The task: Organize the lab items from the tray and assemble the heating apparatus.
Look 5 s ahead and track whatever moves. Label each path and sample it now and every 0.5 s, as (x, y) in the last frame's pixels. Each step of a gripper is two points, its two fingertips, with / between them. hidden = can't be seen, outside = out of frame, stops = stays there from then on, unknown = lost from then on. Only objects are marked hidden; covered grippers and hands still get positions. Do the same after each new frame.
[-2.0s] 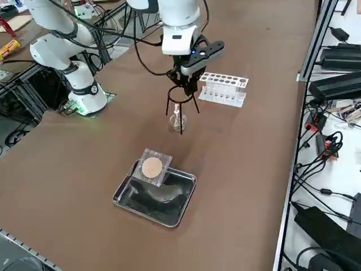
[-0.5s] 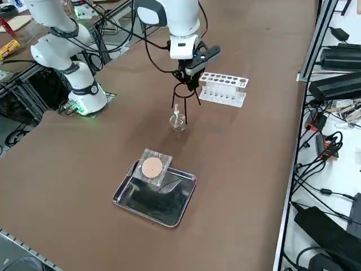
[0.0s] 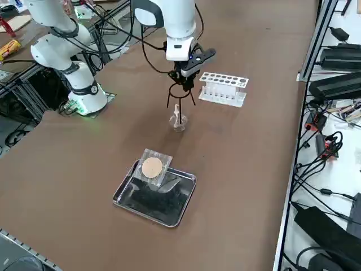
black metal tripod stand: (180, 101) (179, 107) (178, 112) (179, 115) (181, 114) (183, 113) stops
gripper: (188, 89)/(190, 88) (182, 98)/(184, 97) (182, 104)/(184, 103) (185, 104)/(187, 102) (185, 104)/(188, 102) (182, 106)/(192, 100) (181, 103)/(198, 92) (178, 91)/(195, 81) (160, 108)/(177, 97) (138, 148)/(154, 133) (137, 176)/(149, 159)

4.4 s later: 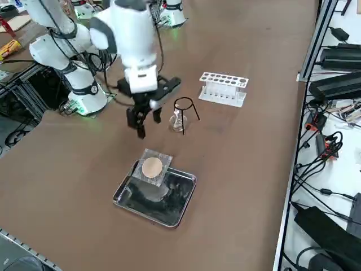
gripper: (141, 138)/(157, 124) (137, 171)/(150, 154) (141, 177)/(152, 160) (160, 161)/(169, 145) (162, 157)/(172, 142) (160, 162)/(169, 148) (159, 164)/(168, 151) (160, 162)/(167, 151) (159, 162)/(164, 153) stops

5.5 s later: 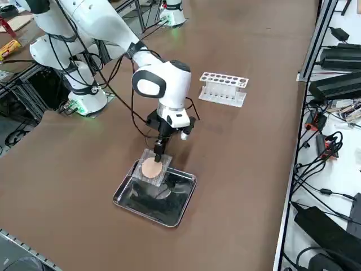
square wire gauze with beige centre: (152, 168) (152, 168) (153, 169) (155, 171) (155, 172) (152, 171) (150, 170) (156, 152) (170, 118) (179, 99) (186, 84)
gripper: (157, 161)/(161, 155) (159, 162)/(162, 155) (159, 162)/(162, 156) (160, 161)/(162, 158) (161, 159)/(161, 159) (161, 160)/(161, 159) (156, 159)/(157, 158) (153, 146)/(153, 146) (174, 103)/(174, 103) (189, 77)/(189, 77) (192, 68)/(192, 68)

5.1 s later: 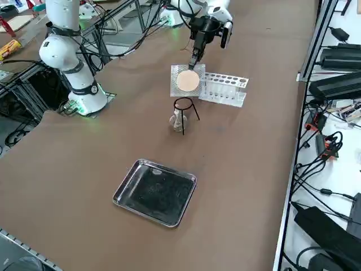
square wire gauze with beige centre: (188, 81) (188, 86) (189, 92) (187, 95) (186, 97) (186, 99) (185, 100) stops
gripper: (191, 67)/(191, 68) (193, 71)/(193, 71) (192, 81)/(192, 81) (190, 85)/(190, 85) (189, 87)/(189, 87) (188, 87)/(188, 89) (185, 87)/(186, 90) (184, 85)/(184, 90) (182, 84)/(182, 92) (182, 79)/(182, 93) (182, 76)/(183, 89)

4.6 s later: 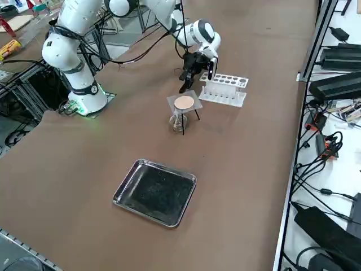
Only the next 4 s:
gripper: (181, 79)/(181, 93) (183, 73)/(185, 85) (189, 53)/(193, 63) (190, 48)/(195, 55) (189, 50)/(196, 50) (189, 51)/(199, 43) (191, 50)/(202, 38) (190, 40)/(201, 27) (178, 45)/(189, 33)

